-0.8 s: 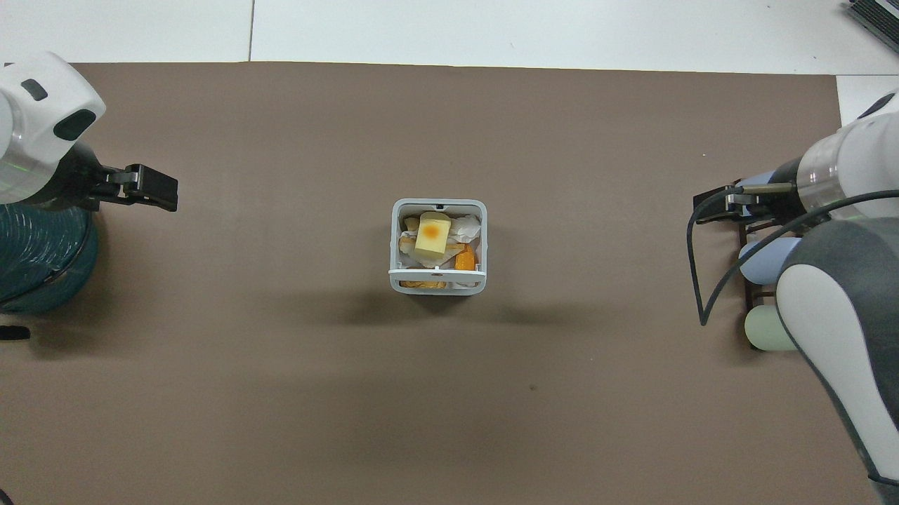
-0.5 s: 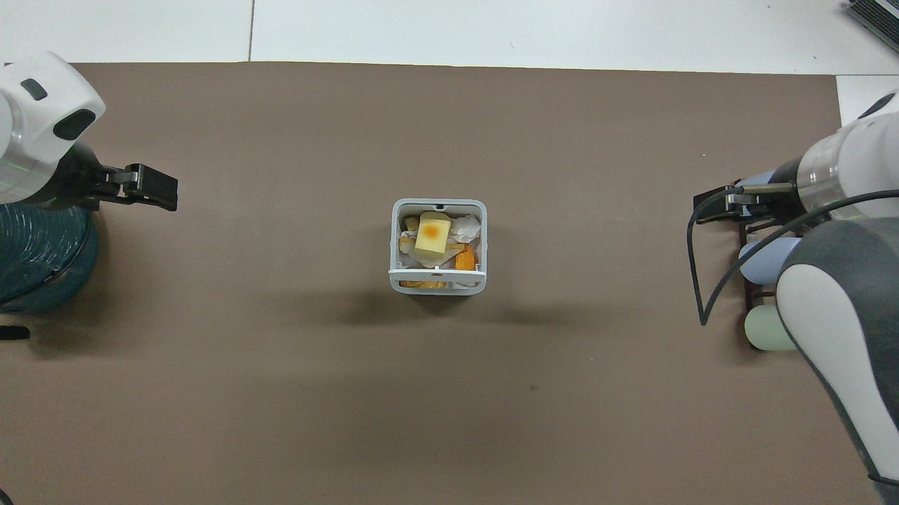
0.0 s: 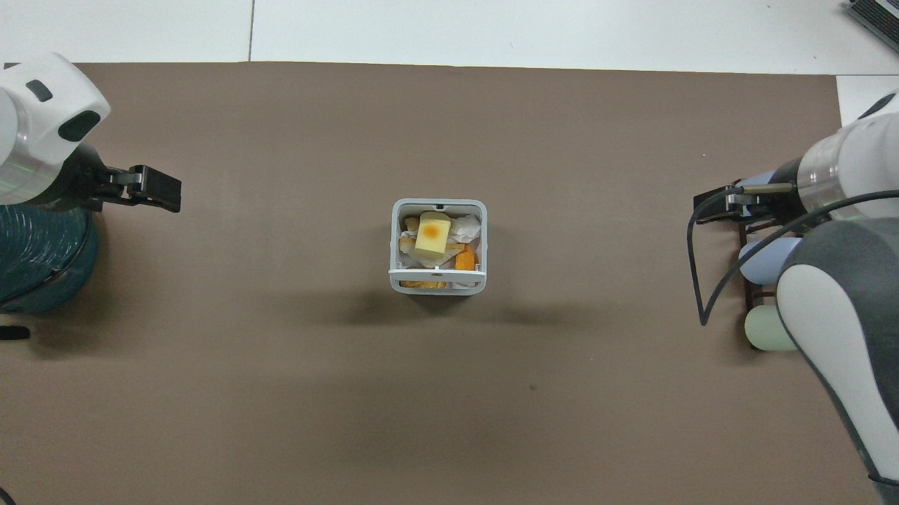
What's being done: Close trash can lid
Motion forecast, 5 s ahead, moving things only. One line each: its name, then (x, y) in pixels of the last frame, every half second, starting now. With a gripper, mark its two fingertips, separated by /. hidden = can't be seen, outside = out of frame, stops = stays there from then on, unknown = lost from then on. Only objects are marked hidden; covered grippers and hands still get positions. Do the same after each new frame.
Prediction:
white trash can lid: (438, 278) (438, 278) (438, 278) (438, 278) (438, 278) (438, 272) (438, 257) (438, 249) stops
left gripper: (181, 187)/(180, 208) (205, 196)/(202, 216) (239, 222)/(236, 238) (326, 258)/(325, 272) (397, 283)/(397, 297) (435, 279)/(435, 292) (452, 253)/(452, 265) (457, 240)/(457, 252) (460, 235)/(460, 246) stops

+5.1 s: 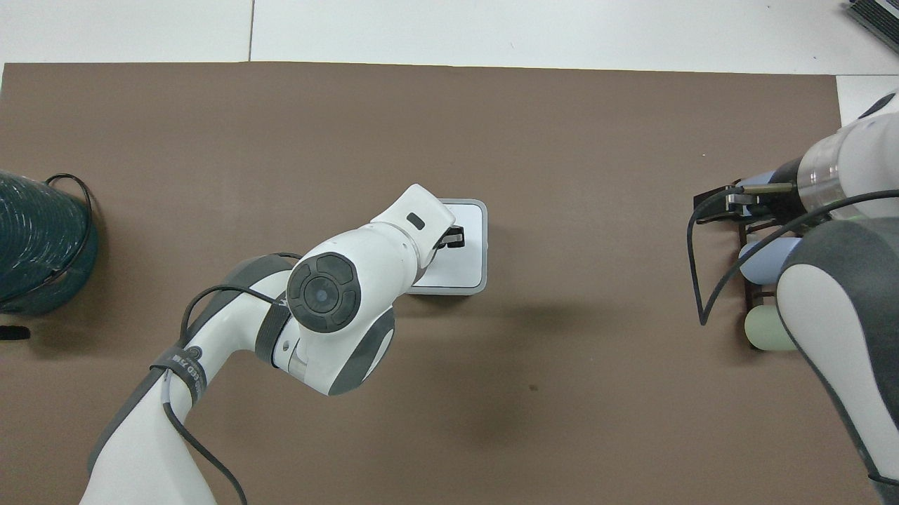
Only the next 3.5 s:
left gripper: (464, 231)/(464, 243) (454, 211)/(454, 222) (382, 178)/(382, 190) (259, 166)/(256, 183) (149, 183)/(147, 205) (162, 190)/(159, 210) (173, 192)/(171, 210) (174, 189)/(171, 208)

